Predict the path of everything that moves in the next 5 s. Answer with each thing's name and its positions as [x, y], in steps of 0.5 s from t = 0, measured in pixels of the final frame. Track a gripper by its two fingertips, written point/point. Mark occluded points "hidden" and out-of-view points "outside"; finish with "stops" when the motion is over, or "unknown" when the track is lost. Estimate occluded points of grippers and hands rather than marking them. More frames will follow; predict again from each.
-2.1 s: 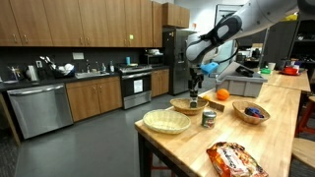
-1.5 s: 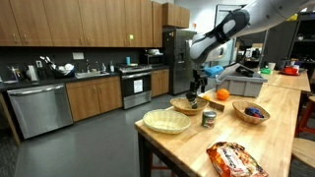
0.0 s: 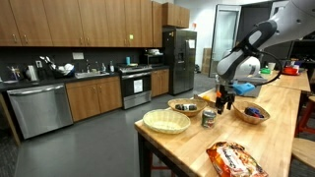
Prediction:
gripper: [228, 110]/[220, 114] [228, 110]/[220, 114] [228, 110]/[220, 114] [228, 110]/[220, 114] [231, 110]/[223, 115] [237, 106]/[229, 110] [237, 97]/[229, 102] [236, 96]/[228, 100] [243, 100]/[233, 104] [244, 96]/[234, 99] [226, 89]/[215, 91]

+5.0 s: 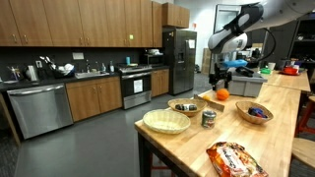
gripper: [226, 89]/[215, 91] [223, 91]/[211, 92] [229, 96]/[216, 97] [232, 102]/[217, 102] [230, 97]/[216, 97] [231, 102]/[216, 102] [235, 108]/[219, 107] stops

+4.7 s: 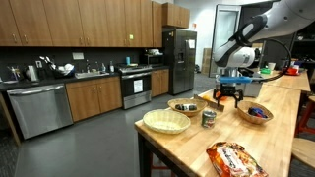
gripper: [235, 108]/[219, 107] [235, 108]/[219, 107] [235, 108]/[219, 107] [235, 108]/[219, 107] [235, 108]/[219, 107] [235, 108]/[219, 107] [235, 108]/[219, 107] [240, 104]/[224, 103] [248, 101]/[231, 100] [254, 105]/[236, 105] [257, 106]/[239, 106]

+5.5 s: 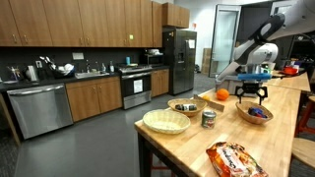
brown wicker basket: [254, 113] [254, 113] [254, 113] [254, 113] [253, 113] [256, 113] [260, 114] [264, 115] stops
blue and red plush toy: [257, 113] [257, 113] [257, 113] [257, 113] [253, 112] [256, 113] [260, 114] [264, 115] stops
gripper: [259, 106]/[241, 104] [262, 109]/[243, 107] [264, 114]/[246, 111] [264, 114]/[245, 111] [248, 105]/[232, 102] [243, 102]/[227, 99] [254, 109]/[237, 106] [263, 112]/[244, 109] [263, 110]/[245, 107] [269, 104]/[249, 102] [279, 121]/[257, 118]

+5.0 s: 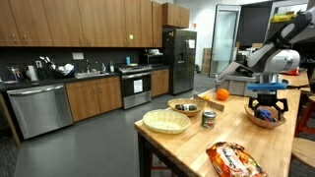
brown wicker basket: [264, 116] [255, 114] [246, 112] [246, 112] [247, 112] [249, 113] [249, 113] [246, 112] [244, 112] stops
blue and red plush toy: [264, 116] [255, 114] [247, 112] [247, 112] [248, 112] [250, 113] [250, 113] [248, 111] [246, 111] [247, 106] [249, 99]
gripper: [279, 121]/[257, 118] [269, 124]/[248, 120] [252, 106]/[234, 104] [253, 105]/[236, 103] [262, 111]/[243, 109] [258, 112]/[240, 109] [254, 115]/[236, 111] [252, 117]/[238, 113] [250, 116]/[239, 113] [252, 111]/[242, 110] [255, 102]/[244, 101]

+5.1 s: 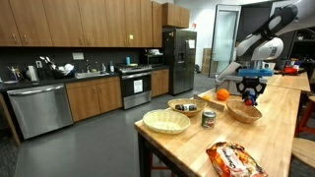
blue and red plush toy: [250, 97] [246, 92] [237, 88] [231, 88] [226, 90] [222, 93] [220, 98] [220, 104] [219, 110] [220, 112] [220, 112]
gripper: [254, 101]/[244, 100] [250, 95]/[240, 94] [241, 91]/[231, 90] [235, 91]/[225, 91] [231, 92]/[221, 93] [226, 94]/[217, 95] [222, 101]/[213, 101] [221, 107]/[213, 108] [222, 112]/[213, 112] [226, 111]/[214, 112] [229, 110]/[214, 111]

